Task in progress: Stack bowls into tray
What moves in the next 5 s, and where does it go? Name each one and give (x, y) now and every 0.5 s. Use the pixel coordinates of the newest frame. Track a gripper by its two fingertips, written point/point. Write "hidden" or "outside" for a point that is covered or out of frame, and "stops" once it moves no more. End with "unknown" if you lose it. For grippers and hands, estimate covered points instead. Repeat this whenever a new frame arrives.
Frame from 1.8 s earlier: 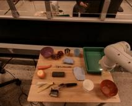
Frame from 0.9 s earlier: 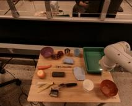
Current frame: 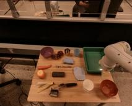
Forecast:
robot's right gripper: (103, 78)/(99, 63) (103, 78)/(99, 63) (103, 78)/(99, 63) (102, 78)/(98, 63) (96, 78)/(92, 63) (89, 77)/(85, 62) (86, 75)/(82, 61) (83, 74)/(78, 59) (79, 72)/(75, 58) (76, 71)/(72, 57) (74, 69)/(71, 56)

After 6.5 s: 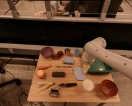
robot's right gripper: (84, 71)/(82, 57) (94, 76)/(93, 60) (103, 81)/(103, 64) (100, 81)/(99, 64) (100, 90)/(99, 73) (99, 94)/(99, 77) (103, 95)/(102, 79) (108, 96)/(108, 80) (109, 100)/(110, 83) (106, 102)/(107, 86) (104, 102)/(106, 86)

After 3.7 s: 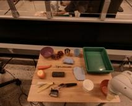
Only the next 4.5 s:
red bowl: (109, 88) (109, 88) (109, 88) (109, 88) (109, 86) (109, 85) (108, 82) (104, 78) (93, 75) (83, 72)
robot's right gripper: (109, 98)/(109, 81) (108, 101)/(109, 85) (105, 102)/(106, 86) (105, 101)/(106, 86) (106, 96)/(107, 88) (107, 90)/(107, 90) (106, 88)/(106, 87) (106, 83)/(106, 82) (98, 80)/(98, 79) (85, 79)/(85, 77)

